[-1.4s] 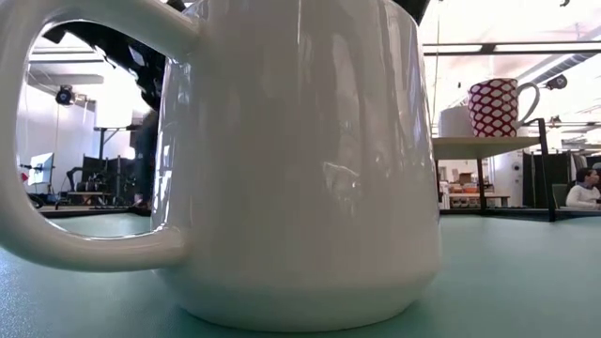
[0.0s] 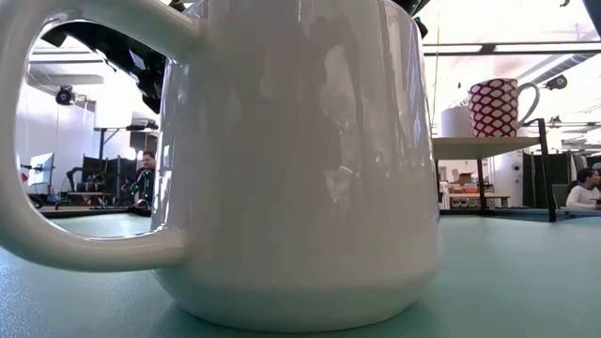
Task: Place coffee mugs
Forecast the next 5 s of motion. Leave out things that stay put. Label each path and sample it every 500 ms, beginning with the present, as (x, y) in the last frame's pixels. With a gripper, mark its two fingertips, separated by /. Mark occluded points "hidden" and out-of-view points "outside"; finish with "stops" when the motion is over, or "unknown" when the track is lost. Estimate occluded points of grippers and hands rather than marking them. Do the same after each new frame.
navy mug with beige base: hidden hidden (419, 66) (424, 77) (433, 95) (434, 109) (429, 112) (425, 114) stops
robot's left gripper: (226, 104)/(228, 100) (227, 103)/(228, 99) (227, 104)/(228, 99) (227, 104)/(228, 99) (238, 74)/(239, 69) (234, 78)/(235, 74) (234, 80)/(235, 76) stops
robot's right gripper: (326, 172)/(330, 175) (345, 166)/(345, 166) (384, 94)/(384, 94) (401, 68)/(401, 68) (411, 87)/(411, 87) (412, 102)/(412, 102) (415, 108)/(414, 108) (410, 107)/(409, 106) (410, 106)/(409, 106) (411, 104)/(410, 103) (414, 78)/(415, 81)

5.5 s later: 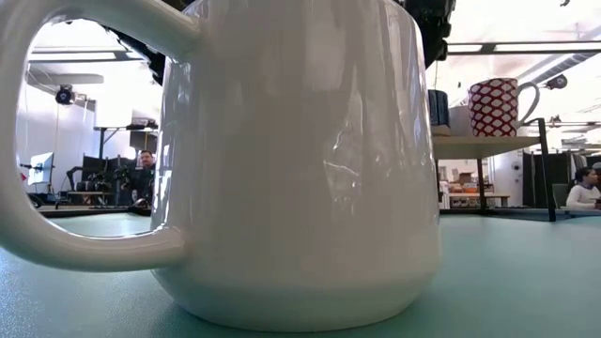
robot's right gripper: (411, 73)/(412, 76) (412, 72)/(414, 75) (405, 94)/(408, 96) (404, 95)/(407, 96) (411, 103)/(411, 103) (420, 103)/(420, 103) (425, 104)/(424, 104) (421, 106)/(421, 106) (416, 106)/(416, 106) (416, 109)/(416, 108) (413, 110)/(412, 110)

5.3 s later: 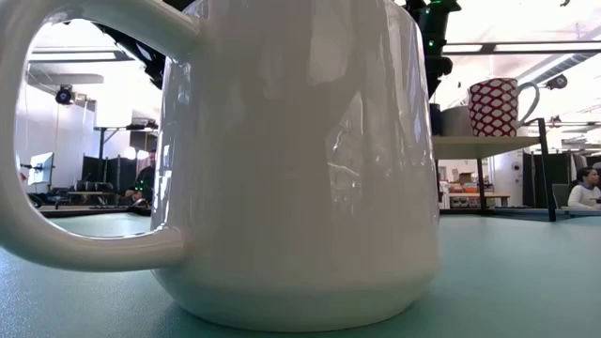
robot's right gripper: (415, 111)/(414, 111) (410, 118)/(410, 118) (411, 117)/(410, 117) (412, 116)/(412, 117) (416, 114)/(416, 114) (412, 114)/(411, 114) (412, 114)/(412, 114) (408, 102)/(408, 102) (408, 92)/(408, 92) (401, 62)/(401, 64) (397, 15)/(398, 23)

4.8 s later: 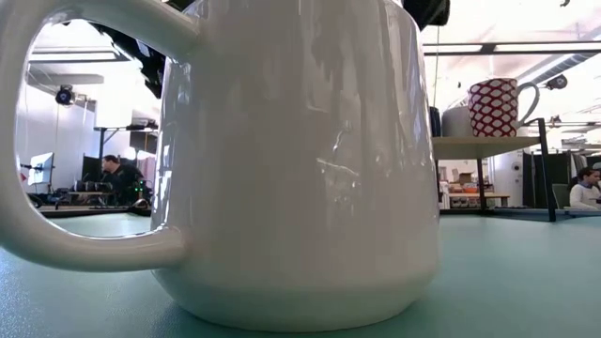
white mug with black lettering: (277, 158) (277, 158) (278, 157) (279, 156) (369, 151) (486, 163) (468, 185) (452, 189) (451, 192) stops
robot's left gripper: (224, 96)/(226, 92) (221, 96)/(222, 91) (214, 104)/(215, 99) stops
robot's right gripper: (403, 36)/(404, 39) (403, 31)/(410, 48) (391, 35)/(409, 72) (376, 82)/(396, 111) (385, 113)/(386, 116) (454, 136)/(454, 136) (444, 164)/(444, 164) (443, 163)/(443, 163) (436, 159)/(435, 160) (408, 117)/(411, 122) (408, 137)/(415, 144)

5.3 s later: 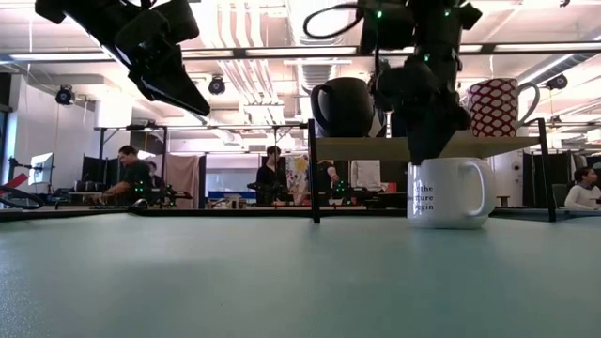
white mug with black lettering: (449, 193) (452, 183) (457, 138) (445, 117) (441, 109) (443, 112) (448, 112) stops
robot's right gripper: (412, 158)/(418, 162) (429, 166)/(429, 166) (431, 103)/(431, 103) (423, 79)/(424, 79) (425, 93)/(425, 93) (430, 98)/(430, 98) (439, 98)/(439, 98) stops

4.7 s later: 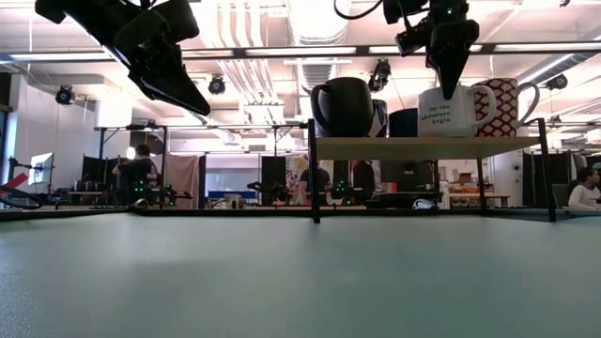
robot's left gripper: (214, 104)/(214, 101) (214, 104)/(214, 101) (214, 104)/(214, 101) (212, 104)/(212, 99) (181, 100)/(180, 86) (31, 68)/(19, 45) outside outside outside (215, 106)/(215, 106) (311, 134)/(311, 134)
robot's right gripper: (444, 98)/(443, 98) (442, 98)/(441, 98) (439, 93)/(439, 93) (418, 53)/(419, 55) (408, 21)/(407, 24) (427, 2)/(424, 9) (444, 41)/(440, 45) (435, 38)/(432, 41) (437, 38)/(435, 42) (440, 39)/(438, 44) (472, 60)/(470, 63)

